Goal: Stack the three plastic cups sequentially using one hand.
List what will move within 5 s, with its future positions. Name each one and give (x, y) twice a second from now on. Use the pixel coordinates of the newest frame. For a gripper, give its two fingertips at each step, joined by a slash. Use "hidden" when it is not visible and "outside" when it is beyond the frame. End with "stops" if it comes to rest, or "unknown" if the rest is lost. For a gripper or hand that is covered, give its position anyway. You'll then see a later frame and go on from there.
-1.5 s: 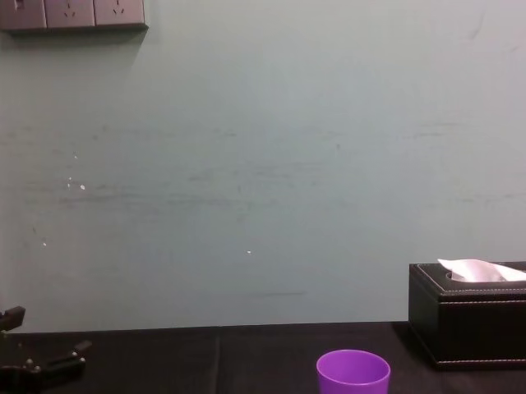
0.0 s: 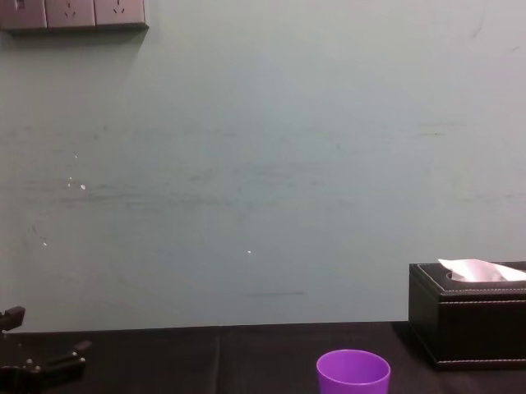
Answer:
blue plastic cup: hidden hidden hidden (491, 389) (448, 349) (405, 309) (370, 289) (355, 303) (351, 315) (351, 323) (351, 331)
right gripper: outside outside outside outside outside outside (330, 280)/(372, 258) (315, 296)/(356, 272) (312, 309)/(351, 283) (312, 318)/(351, 291) (312, 329)/(351, 300)

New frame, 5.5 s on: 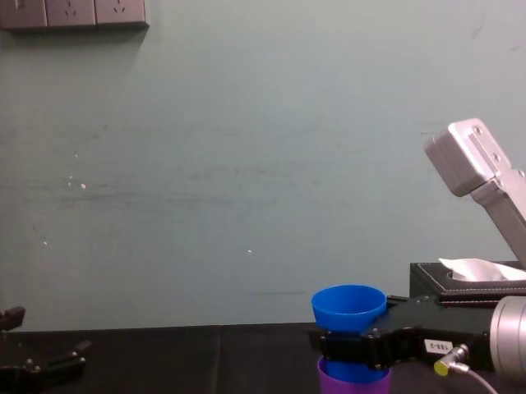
blue plastic cup: (352, 340) (353, 361) (355, 382) stops
right gripper: (312, 339)/(352, 309) (318, 334)/(366, 302) (325, 328)/(381, 295) (392, 362)/(434, 313) (450, 392)/(514, 353) outside outside outside outside outside outside

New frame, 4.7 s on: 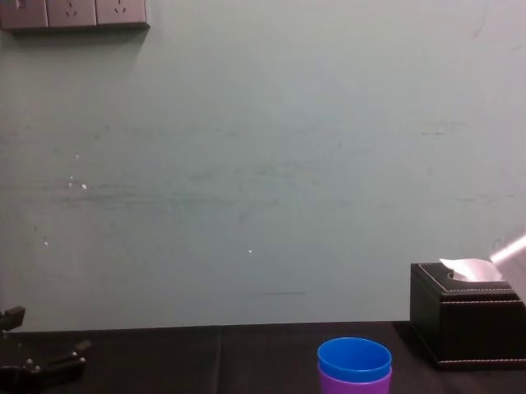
yellow-green plastic cup: hidden hidden hidden hidden hidden (396, 319) (381, 274) (371, 285) (364, 299) (359, 309) (356, 322)
right gripper: outside outside outside outside outside (366, 317)/(404, 289) (351, 270)/(387, 249) (342, 281)/(376, 260) (336, 296)/(369, 273) (331, 307)/(364, 283) (328, 321)/(360, 296)

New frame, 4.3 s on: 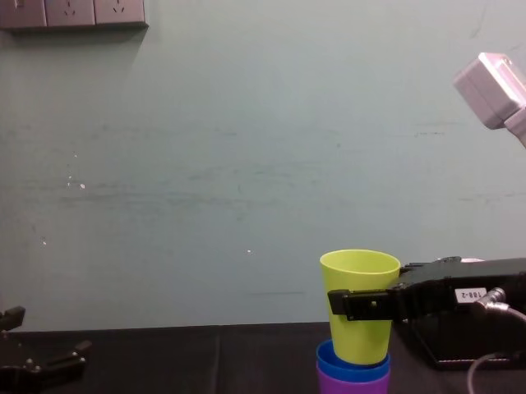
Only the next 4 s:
yellow-green plastic cup: (360, 305) (357, 318) (354, 330) (354, 351) (355, 373) stops
right gripper: (332, 302)/(365, 279) (329, 316)/(361, 292) (326, 330)/(358, 304) (323, 340)/(363, 311) (340, 330)/(394, 297) (390, 298)/(442, 268) (451, 281)/(499, 256) (504, 316)/(524, 284) (502, 321)/(524, 288)

